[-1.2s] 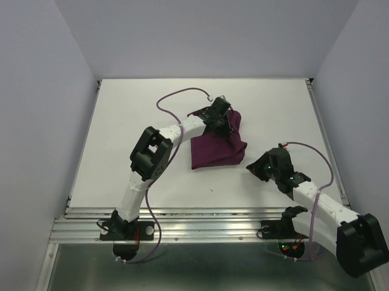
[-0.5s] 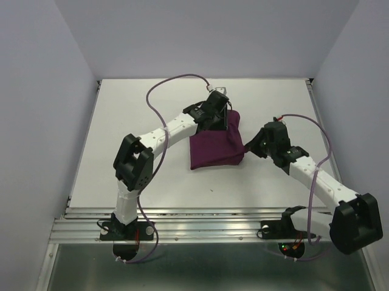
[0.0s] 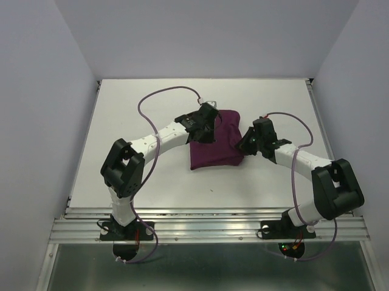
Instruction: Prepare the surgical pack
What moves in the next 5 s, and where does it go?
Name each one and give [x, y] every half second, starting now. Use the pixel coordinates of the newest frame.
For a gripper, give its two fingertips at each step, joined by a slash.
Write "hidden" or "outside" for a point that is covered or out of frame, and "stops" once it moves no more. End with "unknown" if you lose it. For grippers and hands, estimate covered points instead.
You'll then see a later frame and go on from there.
folded purple cloth: [216, 140] [216, 140] [215, 140] [215, 140] [216, 138] [214, 137] [215, 136] [217, 136] [215, 136] [211, 135] [209, 133]
left gripper: [215, 142]/[209, 143] [222, 145]/[218, 145] [230, 147]/[226, 148] [234, 149]/[230, 149] [231, 149]/[227, 148] [229, 143]/[226, 143] [229, 143]/[225, 143] [228, 142]/[224, 142] [227, 142]/[224, 142] [225, 140]/[221, 140] [226, 139]/[222, 139]
right gripper: [236, 146]/[239, 151] [245, 147]/[248, 151] [254, 147]/[256, 151] [256, 150]/[258, 153] [246, 155]/[248, 158] [233, 150]/[235, 154] [236, 144]/[238, 148] [240, 139]/[242, 142] [234, 138]/[236, 141] [229, 138]/[231, 142] [229, 139]/[231, 142]

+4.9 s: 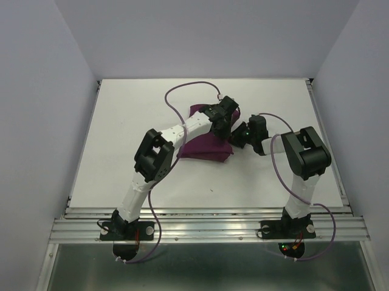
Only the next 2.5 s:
left gripper: [226, 139]/[222, 139] [227, 138]/[224, 138] [229, 137]/[225, 137] [234, 135]/[226, 135] [233, 137]/[224, 138] [230, 145]/[224, 146]
right gripper: [229, 139]/[230, 142] [230, 139]/[232, 142] [230, 147]/[233, 150] [244, 161]/[247, 165] [248, 162]/[251, 166] [250, 163]/[253, 166]

